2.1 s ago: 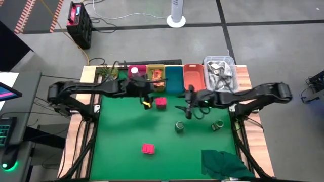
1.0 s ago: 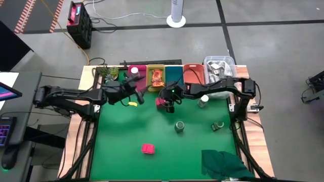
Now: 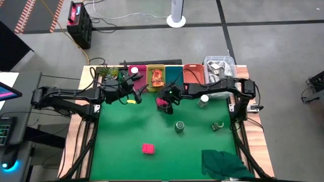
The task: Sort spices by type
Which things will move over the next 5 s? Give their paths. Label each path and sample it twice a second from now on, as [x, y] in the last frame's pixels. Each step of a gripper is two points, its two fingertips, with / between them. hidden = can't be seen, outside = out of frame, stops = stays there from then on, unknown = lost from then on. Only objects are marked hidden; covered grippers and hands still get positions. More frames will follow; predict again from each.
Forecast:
pink spice box: [161, 103] [161, 103] [162, 103] [162, 102] [164, 98] [170, 83] [175, 71] [175, 71] [175, 72] [174, 73] [174, 76]
robot's right gripper: [159, 106]/[160, 97] [160, 106]/[161, 96] [160, 108]/[162, 97] [160, 108]/[161, 98] [162, 104]/[163, 97] [170, 84]/[172, 77] [171, 74]/[174, 68] stops

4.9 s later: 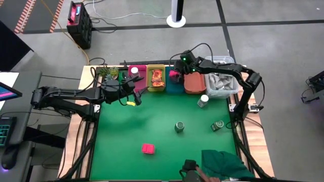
pink spice box: [148, 149] [148, 149] [148, 149] [148, 149] [148, 149] [148, 149] [148, 149] [149, 143] [160, 113] [170, 87] [174, 77]
robot's left gripper: [145, 78]/[149, 86] [145, 78]/[149, 86] [144, 78]/[149, 86] [143, 84]/[146, 92] [137, 95]/[139, 102] [136, 96]/[138, 103] [135, 98]/[138, 104] [136, 98]/[138, 105] [143, 94]/[147, 101] [146, 92]/[149, 100] [147, 87]/[150, 95]
robot's right gripper: [172, 76]/[174, 68] [171, 75]/[174, 64] [164, 108]/[164, 94] [156, 139]/[154, 124] [146, 153]/[146, 137] [146, 155]/[147, 140] [147, 156]/[149, 141] [148, 147]/[148, 138] [159, 117]/[160, 108] [171, 88]/[174, 80] [170, 83]/[173, 76]

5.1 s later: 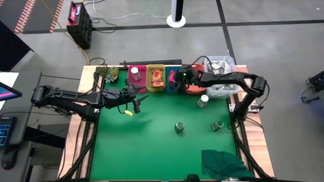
robot's left gripper: [147, 87]/[150, 95] [147, 87]/[150, 94] [147, 87]/[150, 94] [147, 87]/[149, 95] [147, 87]/[149, 95] [147, 87]/[149, 95] [146, 87]/[149, 95] [144, 86]/[147, 94] [140, 87]/[143, 94] stops
robot's right gripper: [171, 82]/[174, 75] [173, 79]/[176, 73] [172, 83]/[174, 76] [173, 86]/[175, 76] [176, 103]/[177, 91] [175, 123]/[174, 110] [178, 118]/[179, 104] [179, 116]/[180, 101] [180, 117]/[181, 103] [185, 115]/[186, 102] [198, 103]/[199, 90]

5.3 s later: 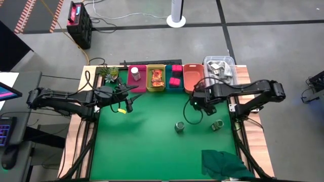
white-capped spice jar: hidden hidden hidden hidden [174, 93] [169, 90] [164, 89] [162, 91] [161, 92] [157, 92] [154, 92]
robot's left gripper: [139, 87]/[142, 94] [139, 87]/[142, 94] [139, 87]/[142, 95] [139, 87]/[142, 95] [140, 88]/[142, 95] [146, 89]/[148, 96] [157, 84]/[161, 95] [162, 84]/[165, 94] [162, 88]/[164, 95] [157, 89]/[159, 95] [152, 89]/[154, 96]
robot's right gripper: [203, 105]/[198, 93] [206, 106]/[198, 97] [208, 103]/[201, 96] [207, 101]/[202, 96] [194, 98]/[189, 92] [174, 94]/[174, 85] [169, 93]/[170, 85] [167, 95]/[167, 87] [166, 99]/[165, 86] [169, 95]/[170, 83] [161, 96]/[162, 84]

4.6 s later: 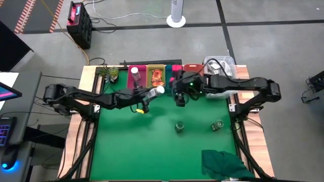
white-capped spice jar: [156, 92] [153, 93] [151, 91] [150, 91] [150, 91] [151, 91] [153, 88] [146, 82] [137, 79] stops
robot's left gripper: [155, 89]/[157, 96] [152, 89]/[154, 97] [150, 88]/[153, 96] [150, 88]/[152, 96] [150, 88]/[152, 96] [150, 88]/[153, 95] [147, 83]/[152, 92] [126, 79]/[131, 88] [123, 80]/[127, 89] stops
robot's right gripper: [167, 95]/[168, 83] [160, 96]/[161, 84] [159, 96]/[159, 83] [158, 99]/[157, 83] [148, 97]/[148, 81] [145, 93]/[145, 83] [146, 91]/[146, 83] [141, 83]/[142, 75] [130, 79]/[131, 71] [129, 79]/[131, 72] [132, 82]/[133, 75]

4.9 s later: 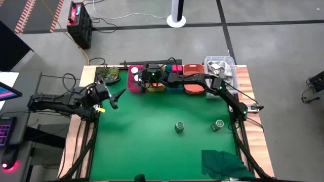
robot's right gripper: [132, 81]/[133, 74] [132, 82]/[134, 76] [131, 81]/[133, 75] [132, 83]/[134, 77] [130, 81]/[132, 74] [137, 90]/[137, 82] [162, 113]/[159, 104] [175, 130]/[171, 121] [178, 132]/[173, 120] [181, 130]/[177, 118] [184, 132]/[180, 120]

